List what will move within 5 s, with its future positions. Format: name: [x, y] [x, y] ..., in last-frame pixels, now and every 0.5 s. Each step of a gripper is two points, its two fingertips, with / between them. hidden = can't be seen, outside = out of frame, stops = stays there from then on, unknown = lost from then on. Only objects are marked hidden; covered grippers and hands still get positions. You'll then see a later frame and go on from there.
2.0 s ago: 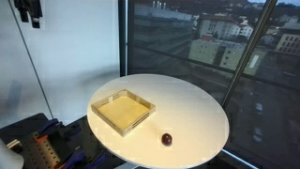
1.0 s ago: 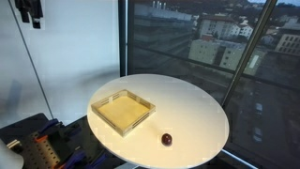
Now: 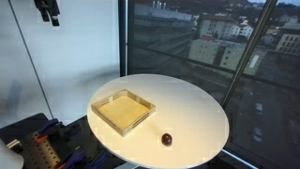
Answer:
gripper: [55, 26]/[47, 22] [65, 26]/[58, 22] [75, 29]/[68, 24] [88, 36]/[82, 31] [97, 40]/[91, 34] [105, 43]/[99, 37] [111, 48]/[106, 42] [119, 54]/[114, 48] [123, 64]/[119, 56] [125, 68]/[121, 61] [125, 68]/[121, 61]

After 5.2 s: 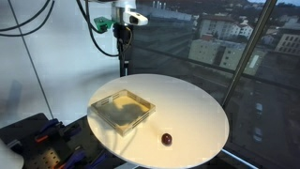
gripper: [125, 68]/[121, 61] [128, 69]/[124, 61] [134, 72]/[130, 63] [143, 77]/[140, 68] [151, 81]/[148, 72] [156, 84]/[153, 75] [159, 85]/[156, 76] [160, 86]/[159, 76] [165, 89]/[163, 79] [166, 93]/[165, 83] [167, 99]/[166, 88]

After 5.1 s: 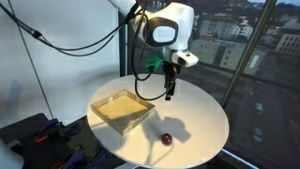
gripper: [167, 99]/[166, 88] [167, 107]/[166, 96] [169, 113]/[168, 101] [168, 118]/[168, 106] [169, 118]/[168, 106] [169, 118]/[168, 107] [170, 120]/[169, 108] [170, 124]/[170, 112] [169, 128]/[169, 116] [170, 135]/[169, 122] [170, 139]/[169, 126]

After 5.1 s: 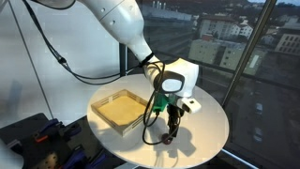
dark red plum: [167, 139] [167, 139] [167, 139] [167, 139] [167, 139] [167, 139] [167, 140] [168, 140] [170, 138] [172, 134] [174, 128]
gripper: [170, 139]/[169, 126] [170, 141]/[169, 128] [169, 142]/[168, 129] [168, 143]/[167, 130] [167, 145]/[167, 132] [167, 145]/[167, 132] [167, 144]/[167, 136] [168, 145]/[167, 137] [170, 142]/[169, 134] [173, 136]/[172, 129] [174, 132]/[174, 125]

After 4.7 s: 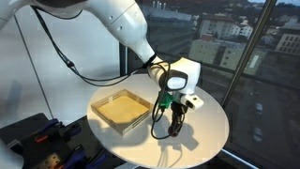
dark red plum: [173, 131] [175, 126] [176, 119] [177, 111] [174, 104] [171, 100] [168, 94] [164, 90] [159, 87] [154, 85] [149, 83]
gripper: [174, 135]/[173, 127] [175, 129]/[174, 122] [176, 123]/[175, 116] [178, 114]/[177, 107] [176, 107]/[173, 101] [173, 103]/[169, 97] [170, 97]/[166, 91] [167, 92]/[162, 87] [162, 89]/[157, 84] [157, 87]/[151, 82] [151, 85]/[145, 80]

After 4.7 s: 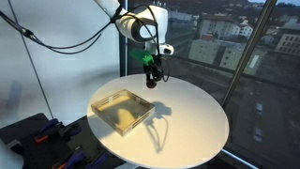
dark red plum: [151, 84] [148, 83] [148, 84] [148, 84] [147, 84] [145, 82] [141, 79] [138, 77] [135, 75] [132, 75] [129, 75]
gripper: [154, 86]/[148, 81] [150, 85]/[145, 81] [150, 86]/[145, 81] [150, 86]/[145, 81] [149, 86]/[144, 81] [148, 84]/[142, 80] [144, 80]/[138, 77] [141, 78]/[135, 75] [138, 77]/[131, 74] [135, 76]/[128, 73] [132, 76]/[126, 73]

